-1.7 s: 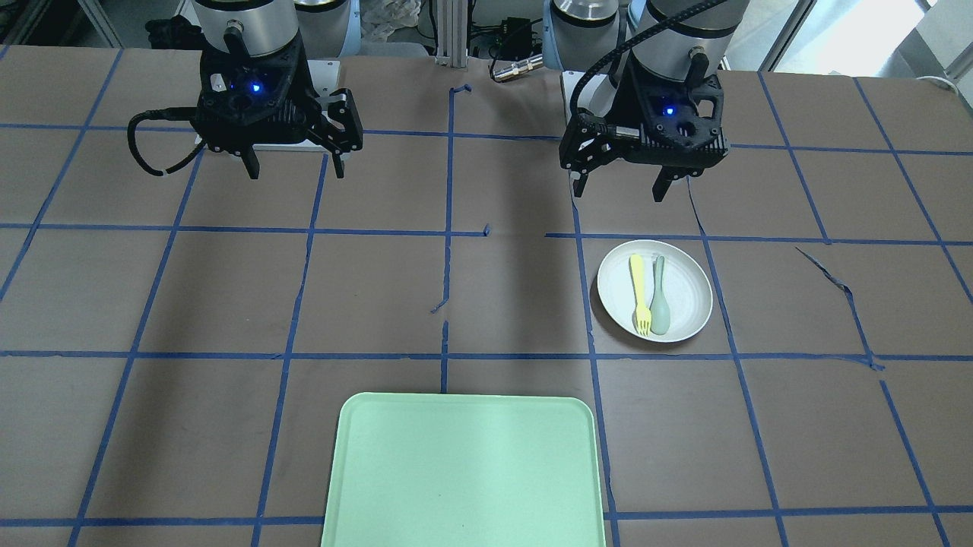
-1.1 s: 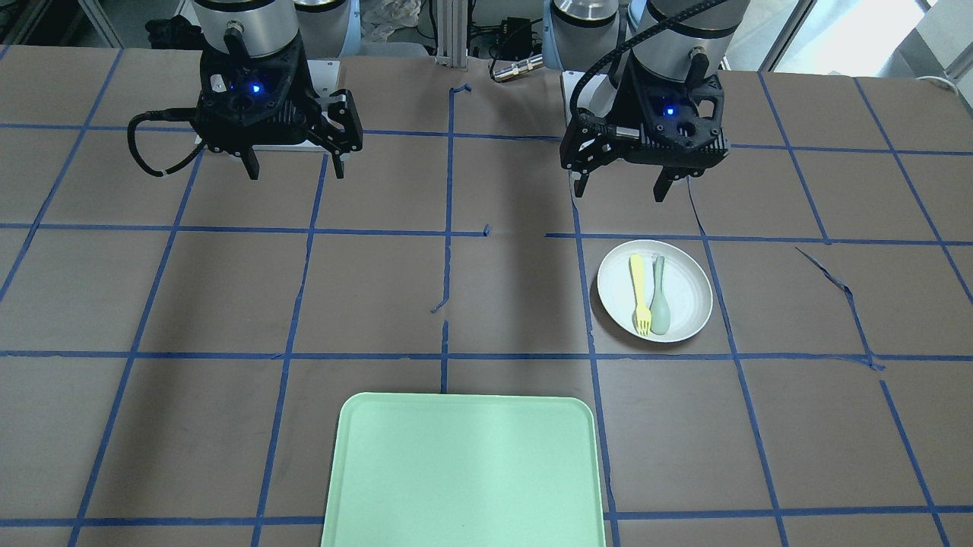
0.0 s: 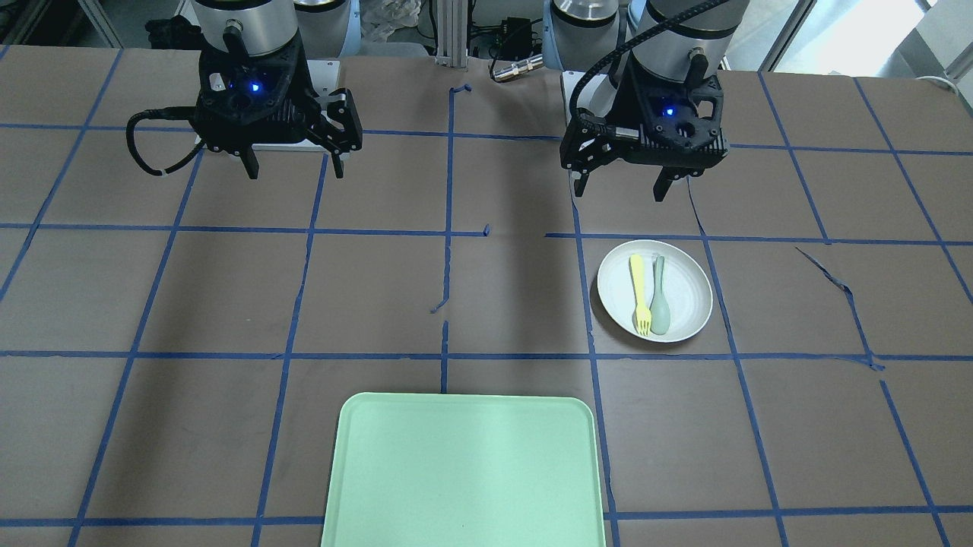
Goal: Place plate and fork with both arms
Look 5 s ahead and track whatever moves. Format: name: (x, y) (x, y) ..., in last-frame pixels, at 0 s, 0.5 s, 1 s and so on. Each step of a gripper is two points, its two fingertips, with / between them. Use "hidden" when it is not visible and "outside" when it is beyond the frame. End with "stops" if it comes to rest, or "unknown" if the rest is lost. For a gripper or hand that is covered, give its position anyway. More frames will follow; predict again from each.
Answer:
white round plate: (655, 290) (655, 290) (655, 290) (655, 290) (655, 290) (655, 290) (655, 290) (648, 299) (631, 320) (614, 341) (562, 395)
yellow plastic fork: (640, 295) (640, 295) (640, 295) (640, 295) (640, 295) (640, 295) (640, 295) (633, 304) (616, 324) (599, 345) (547, 400)
grey-green plastic spoon: (660, 298) (660, 298) (660, 298) (660, 298) (660, 298) (660, 298) (660, 298) (653, 306) (637, 324) (621, 342) (570, 396)
robot's left gripper: (653, 197)/(581, 192) (653, 197)/(581, 192) (653, 197)/(581, 192) (653, 197)/(581, 192) (668, 211)/(600, 211) (732, 260)/(679, 268) (733, 280)/(690, 284) (711, 282)/(688, 284) (701, 285)/(699, 285) (687, 313)/(685, 313) (625, 393)/(624, 393)

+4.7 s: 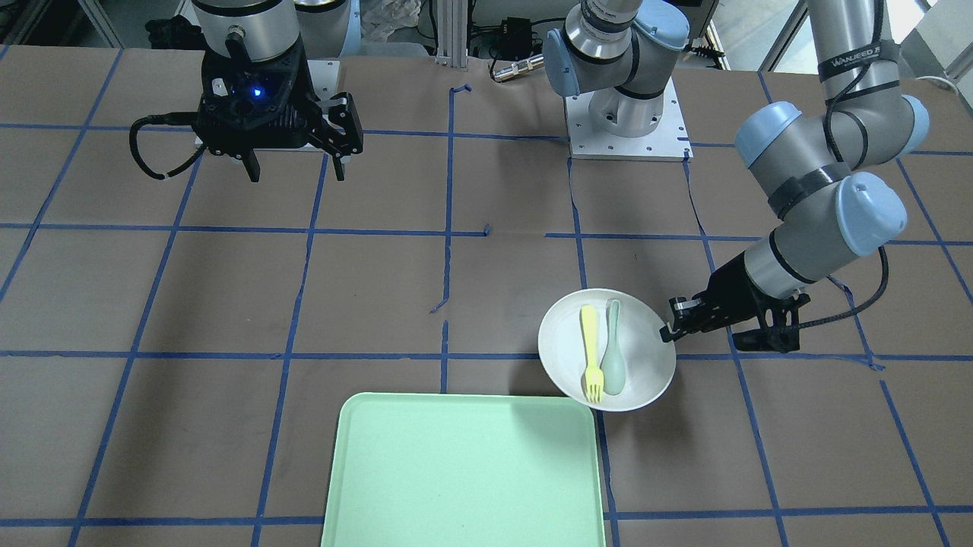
white round plate: (607, 349) (529, 428) (472, 485) stops
yellow plastic fork: (591, 354) (513, 435) (458, 494) (461, 501) stops
grey-green plastic spoon: (614, 349) (537, 430) (481, 485) (480, 477) stops
robot's left gripper: (664, 336)/(663, 336) (586, 439)/(584, 439) (539, 472)/(531, 473) (581, 454)/(531, 459) (647, 330)/(580, 337) (651, 209)/(585, 216) (646, 195)/(582, 202) (646, 197)/(582, 204) (645, 200)/(582, 207) stops
robot's right gripper: (341, 176)/(264, 176) (341, 176)/(264, 177) (341, 176)/(264, 177) (341, 177)/(264, 177) (342, 177)/(264, 177) (344, 190)/(268, 189) (372, 332)/(290, 335) (429, 472)/(353, 483) (473, 477)/(410, 504) (486, 485)/(430, 531) (476, 498)/(439, 534)

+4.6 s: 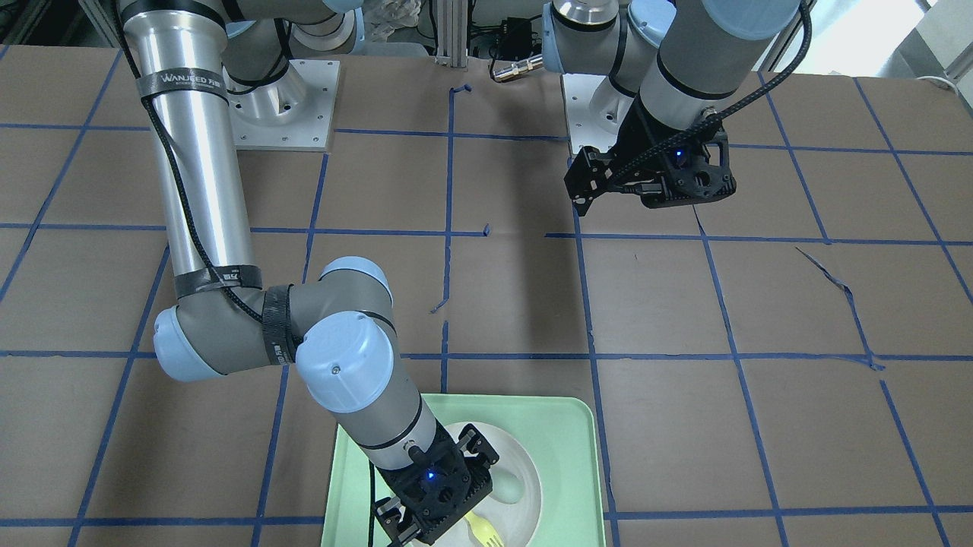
yellow plastic fork: (462, 504) (462, 504) (462, 504) (462, 505) (461, 508) (461, 512) (428, 515) (390, 518) (373, 510) (360, 501) (347, 492)
robot's right gripper: (486, 487)/(432, 533) (474, 500)/(440, 533) (481, 511)/(455, 537) (480, 506)/(455, 531) (471, 501)/(451, 521) (458, 499)/(450, 507) (452, 495)/(448, 500) (394, 498)/(389, 501) (358, 490)/(352, 490) (354, 501)/(348, 501) (364, 486)/(349, 485)

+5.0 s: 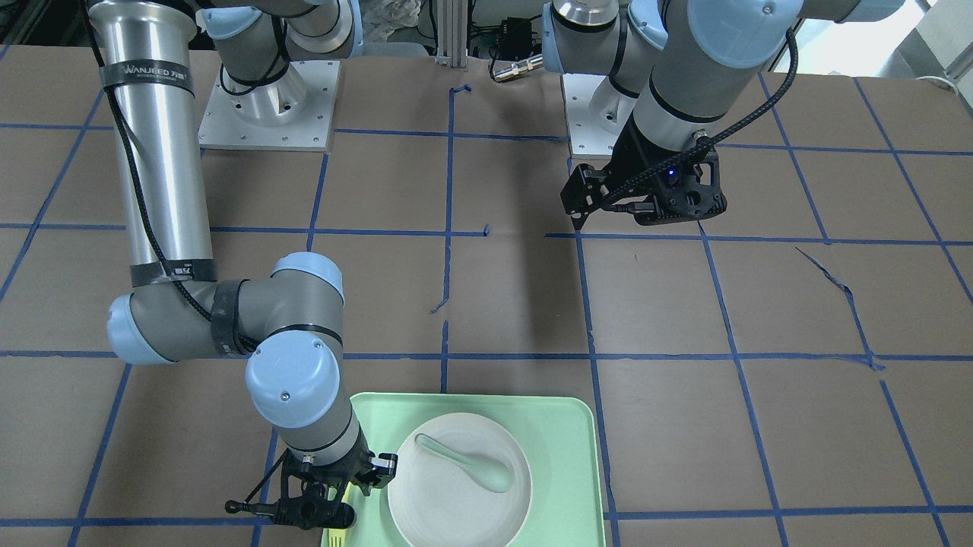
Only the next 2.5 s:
robot's left gripper: (640, 217)/(578, 223) (640, 216)/(578, 223) (641, 212)/(579, 219) (655, 199)/(591, 207) stops
robot's right gripper: (364, 486)/(349, 485) (343, 416)/(275, 411) (257, 264)/(175, 262) (256, 216)/(176, 216) (265, 210)/(184, 211) (269, 213)/(188, 216)

